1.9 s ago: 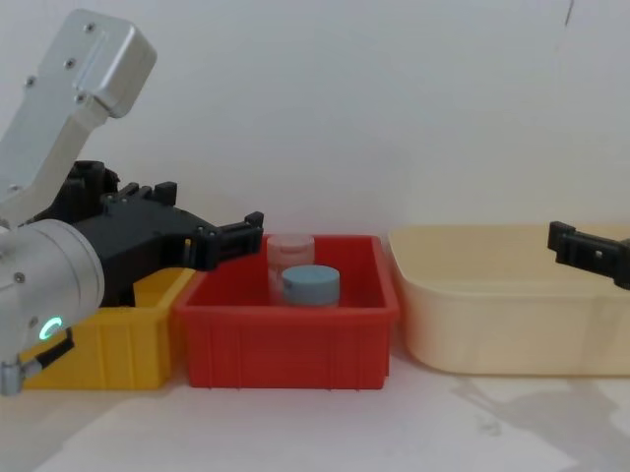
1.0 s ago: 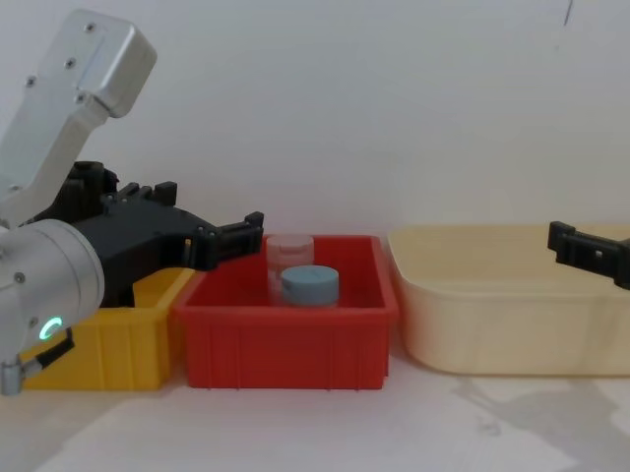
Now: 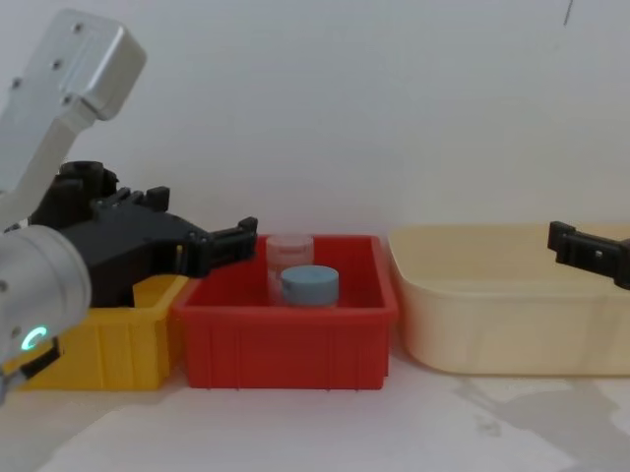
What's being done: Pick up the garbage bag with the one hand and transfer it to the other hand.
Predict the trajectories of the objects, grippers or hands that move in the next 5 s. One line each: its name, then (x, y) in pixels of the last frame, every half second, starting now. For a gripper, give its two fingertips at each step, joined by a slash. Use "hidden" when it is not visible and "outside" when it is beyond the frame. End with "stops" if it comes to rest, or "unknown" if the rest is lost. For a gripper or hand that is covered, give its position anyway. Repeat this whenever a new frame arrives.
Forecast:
black garbage bag roll: (66, 271) (66, 271) (66, 271) (66, 271) (66, 271) (66, 271) (65, 269) (65, 257) (72, 202) (88, 102) (155, 90)
left gripper: (251, 238)/(161, 201) (181, 279)/(87, 246) (102, 268)/(16, 250) (61, 247)/(0, 227) (81, 244)/(0, 222) (95, 236)/(14, 216) (92, 232)/(31, 214) (84, 221)/(41, 204) (88, 160)/(47, 146) (98, 47)/(62, 42) (169, 29)/(135, 26)
right gripper: (553, 237)/(628, 223) (553, 237)/(628, 223) (553, 237)/(628, 223) (553, 237)/(628, 223) (553, 237)/(628, 223) (553, 237)/(628, 223) (553, 237)/(628, 223) (546, 228)/(628, 214) (510, 185)/(595, 172) (446, 114)/(524, 103) (395, 102)/(466, 94)

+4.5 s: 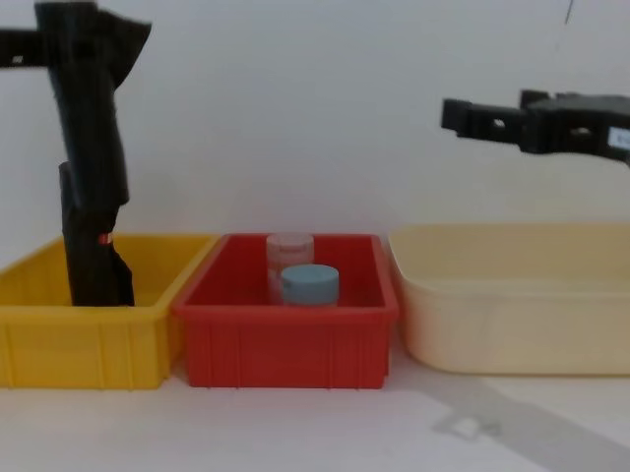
black garbage bag roll: (88, 102) (155, 90) (223, 78) (272, 74) (293, 82) (313, 90) (330, 98) (342, 103) (344, 105) (342, 106) (352, 97)
left gripper: (98, 47)/(62, 42) (169, 29)/(135, 26) (239, 11)/(208, 10) (291, 0)/(261, 2) (314, 1)/(284, 6) (337, 2)/(306, 11) (357, 7)/(325, 17) (372, 16)/(338, 26) (375, 19)/(341, 29) (375, 19)/(341, 29) (383, 17)/(326, 37)
right gripper: (446, 114)/(524, 103) (395, 102)/(466, 94) (344, 91)/(409, 85) (315, 89)/(372, 85) (318, 102)/(366, 100) (321, 115)/(361, 114) (313, 124)/(349, 125) (289, 128)/(327, 130) (287, 134)/(324, 135) (292, 137)/(312, 137) (303, 126)/(322, 127)

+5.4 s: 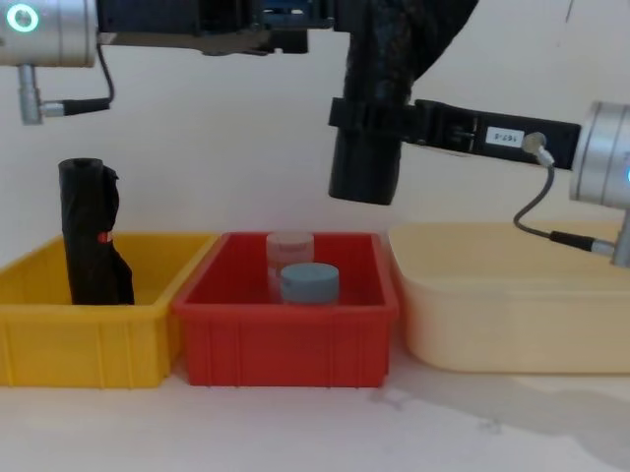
black garbage bag roll: (382, 83) (434, 98) (445, 123) (445, 179) (432, 261) (435, 262) stops
left gripper: (362, 14)/(305, 37) (267, 0)/(214, 28) (226, 33)/(169, 53) (200, 60)/(140, 73) (197, 75)/(135, 85) stops
right gripper: (333, 112)/(351, 114) (389, 134)/(407, 134) (403, 117)/(424, 117) (409, 104)/(441, 104) (402, 95)/(450, 95) (387, 80)/(434, 81) (306, 102)/(357, 96) (238, 129)/(291, 115) (219, 172)/(270, 151) (199, 215)/(249, 187) (226, 243)/(269, 216)

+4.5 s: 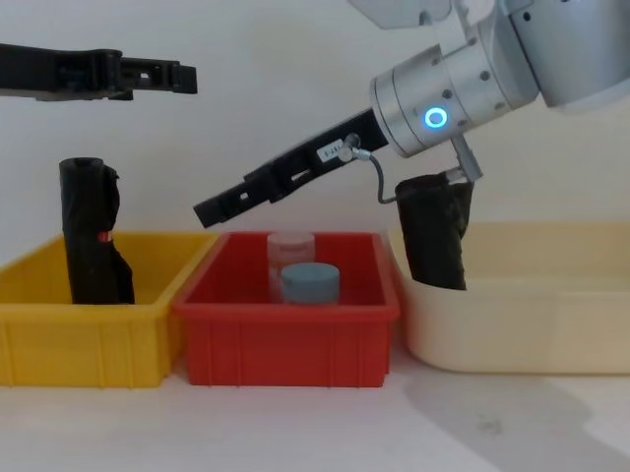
black garbage bag roll: (436, 262) (439, 261) (441, 261) (446, 260) (457, 260) stops
toothpick jar with blue lid: (310, 311) (310, 311) (310, 311) (311, 310) (316, 302) (322, 254) (350, 207) (404, 233) (458, 260) (491, 276) (491, 276)
right gripper: (199, 215)/(249, 187) (226, 243)/(269, 216) (253, 270)/(288, 246) (277, 292)/(303, 271) (285, 282)/(302, 268) (293, 229)/(309, 217) (314, 157)/(335, 148) (345, 133)/(375, 123) (375, 108)/(414, 99) (361, 76)/(406, 69) (283, 32)/(330, 30)

